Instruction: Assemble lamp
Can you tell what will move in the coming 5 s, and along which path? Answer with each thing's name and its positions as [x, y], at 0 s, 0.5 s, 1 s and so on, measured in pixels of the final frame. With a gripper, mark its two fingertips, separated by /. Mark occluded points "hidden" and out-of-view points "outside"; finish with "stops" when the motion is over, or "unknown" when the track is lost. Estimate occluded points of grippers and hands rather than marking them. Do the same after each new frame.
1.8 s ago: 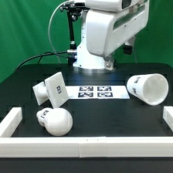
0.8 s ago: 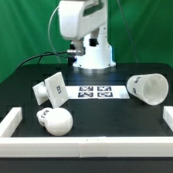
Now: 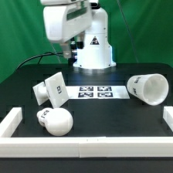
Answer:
white lamp base: [51, 91] [51, 91] [51, 91] [51, 91] [51, 91] [51, 91] [53, 90] [53, 90] [54, 90] [60, 84] [66, 84]
gripper: [66, 57]/[76, 49] [51, 67]/[60, 58] [43, 69]/[56, 60] [39, 72]/[52, 63] [36, 85]/[49, 74] [37, 97]/[50, 84] [40, 102]/[52, 90] [43, 99]/[49, 93] [44, 99]/[50, 93] [54, 92]/[55, 87] [52, 90]/[48, 86]

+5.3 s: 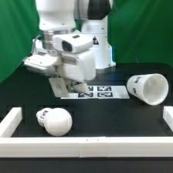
white lamp base: [69, 84] [61, 84] [55, 87] [60, 89] [60, 89] stops
gripper: [68, 91]/[60, 89] [63, 90]/[52, 90] [59, 94]/[48, 95] [63, 98]/[52, 98] [67, 98]/[45, 98] [64, 89]/[39, 88] [62, 86]/[37, 83] [60, 80]/[43, 73] [59, 82]/[54, 75] [48, 77]/[62, 72] [45, 76]/[70, 71]

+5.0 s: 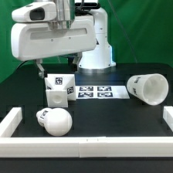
gripper: [45, 76]/[70, 71] [42, 82]/[71, 79] [43, 84]/[71, 82] [41, 88]/[68, 85] [45, 91]/[71, 86] [48, 91]/[75, 85] [40, 88]/[67, 82] [39, 89]/[65, 82] [39, 89]/[66, 88] [40, 90]/[66, 89] [41, 92]/[66, 92]

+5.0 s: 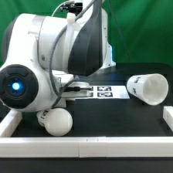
white lamp base: [59, 90] [59, 90] hidden hidden hidden [88, 77] [109, 89] [119, 98] [144, 113] [150, 122] [154, 123]
white light bulb: [55, 121] [57, 121] [60, 120] [63, 119] [66, 118] [71, 115] [68, 116] [39, 121] [28, 121] [26, 121] [25, 121]
gripper: [41, 92]/[66, 92] [42, 94]/[68, 93] [43, 97]/[67, 94] [46, 96]/[65, 94] [58, 85]/[78, 82] [73, 78]/[95, 76] [97, 80]/[122, 78] [97, 84]/[123, 83] [131, 100]/[158, 98] [133, 109]/[159, 108] [139, 111]/[165, 109]

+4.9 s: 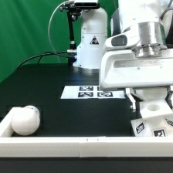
white lamp base: [155, 123] [150, 124] stops
gripper: [139, 111]/[165, 109] [135, 111]/[169, 109] [136, 111]/[170, 109] [133, 110]/[168, 108] [105, 93]/[141, 92] [92, 87]/[127, 83] [64, 87]/[98, 82] [53, 92]/[87, 86] [37, 93]/[70, 88] [32, 89]/[64, 84] [17, 90]/[50, 90]

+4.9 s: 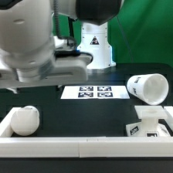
white light bulb: [25, 121] [25, 121] [25, 121] [25, 121] [25, 121] [25, 121] [25, 121] [25, 120] [24, 118] [33, 111] [48, 101]
gripper: [21, 90]/[54, 88] [7, 94]/[39, 93] [6, 99]/[37, 104] [14, 102]/[44, 112] [13, 105]/[43, 115] [10, 107]/[41, 117] [11, 108]/[41, 118] [12, 116]/[42, 125] [10, 116]/[39, 126] [12, 117]/[36, 125] [19, 105]/[45, 114]

